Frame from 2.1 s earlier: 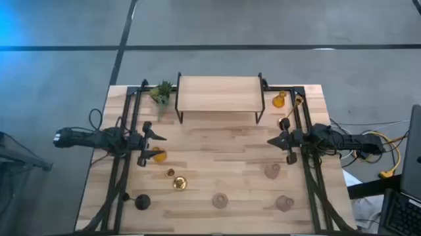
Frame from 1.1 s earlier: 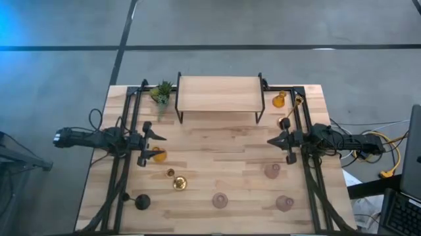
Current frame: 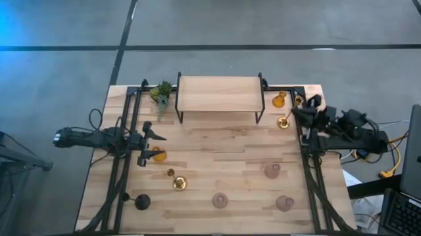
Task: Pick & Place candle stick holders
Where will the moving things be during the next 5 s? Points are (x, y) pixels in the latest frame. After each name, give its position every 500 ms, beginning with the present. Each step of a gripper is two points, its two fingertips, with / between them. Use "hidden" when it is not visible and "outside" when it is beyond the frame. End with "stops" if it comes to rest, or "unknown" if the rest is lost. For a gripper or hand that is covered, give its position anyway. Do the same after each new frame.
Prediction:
gold candlestick holder: (289, 113) (289, 113) (289, 113) (289, 113) (289, 113) (289, 113) (289, 113) (289, 113) (289, 111) (290, 100) (280, 80)
robot's right gripper: (290, 109)/(290, 109) (295, 100)/(295, 100) (287, 116)/(287, 116) (295, 116)/(295, 116) (295, 119)/(298, 117) (292, 116)/(297, 115) (288, 113)/(295, 112) (286, 109)/(293, 108) (289, 107)/(289, 107) (290, 94)/(290, 94) (281, 76)/(281, 76)

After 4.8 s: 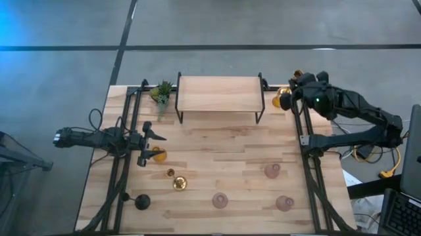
gold candlestick holder: (290, 85) (266, 73) (253, 64) (253, 62) (251, 66) stops
robot's right gripper: (289, 80)/(289, 80) (264, 69)/(264, 69) (251, 60)/(251, 60) (251, 57)/(251, 57) (249, 61)/(249, 61) (252, 61)/(252, 61) (252, 63)/(253, 62) (252, 66)/(256, 61) (270, 71)/(277, 63) (284, 95)/(288, 89) (286, 103)/(290, 98)

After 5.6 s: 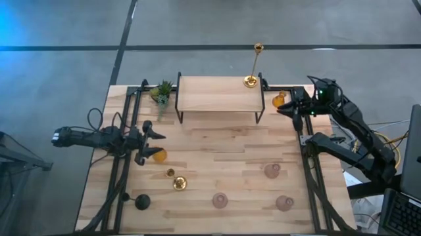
gold candlestick holder: (177, 180) (177, 180) (177, 180) (177, 180) (177, 180) (177, 180) (177, 180) (178, 178) (185, 155) (195, 115) (192, 91)
robot's left gripper: (168, 140)/(166, 150) (169, 150)/(164, 159) (168, 154)/(164, 162) (171, 157)/(167, 165) (174, 166)/(169, 174) (178, 173)/(173, 182) (181, 175)/(176, 184) (181, 177)/(180, 178) (190, 150)/(190, 151) (196, 105)/(197, 105) (197, 75)/(198, 76)
robot's right gripper: (276, 111)/(277, 109) (275, 105)/(276, 105) (275, 104)/(276, 104) (275, 103)/(275, 103) (276, 101)/(276, 100) (275, 99)/(276, 99) stops

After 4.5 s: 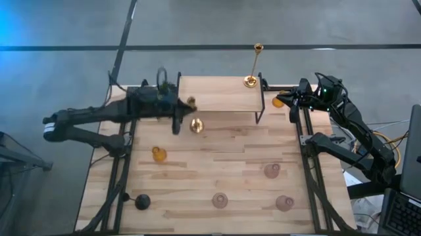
gold candlestick holder: (195, 115) (192, 91) (189, 68) stops
robot's left gripper: (196, 105)/(197, 105) (197, 75)/(198, 76) (190, 59)/(191, 60) (187, 55)/(187, 56) (187, 58)/(187, 59) (187, 59)/(188, 60) (186, 61)/(188, 63) (179, 65)/(185, 70) (163, 81)/(168, 87) (159, 100)/(163, 106) (163, 103)/(167, 108)
robot's right gripper: (276, 97)/(276, 96) (276, 97)/(276, 96) (276, 97)/(276, 97) (276, 97)/(276, 97) (276, 97)/(276, 97) (276, 97)/(276, 97) (276, 97)/(276, 97) (276, 97)/(276, 97) (276, 97)/(276, 96) (286, 93)/(287, 92) (289, 93)/(290, 93)

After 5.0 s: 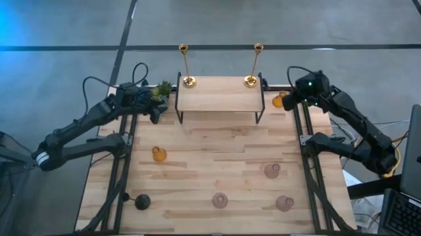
robot's right gripper: (289, 93)/(290, 93) (293, 78)/(293, 78) (291, 98)/(291, 98) (281, 107)/(281, 107) (278, 100)/(278, 100) (281, 99)/(281, 99) (278, 100)/(281, 96) (277, 98)/(282, 93) (277, 99)/(282, 95) (277, 100)/(282, 95) (279, 103)/(282, 99)

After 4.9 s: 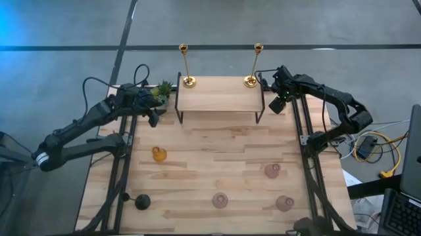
amber glass holder: (280, 100) (281, 102) (282, 103) (284, 101) (282, 107) (278, 115) (257, 121) (240, 127) (235, 129) stops
robot's left gripper: (162, 105)/(166, 111) (162, 105)/(166, 111) (162, 105)/(166, 111) (162, 105)/(166, 111) (163, 104)/(167, 110) (166, 102)/(169, 108) (188, 116)/(187, 123) (208, 120)/(207, 129) (225, 121)/(224, 130) (235, 122)/(234, 130) (239, 122)/(237, 130)
robot's right gripper: (278, 102)/(282, 98) (281, 102)/(282, 102) (282, 102)/(282, 101) (286, 98)/(286, 98) (297, 103)/(297, 102) (284, 113)/(284, 112) (261, 121)/(261, 121) (242, 125)/(242, 124) (239, 127)/(239, 126) stops

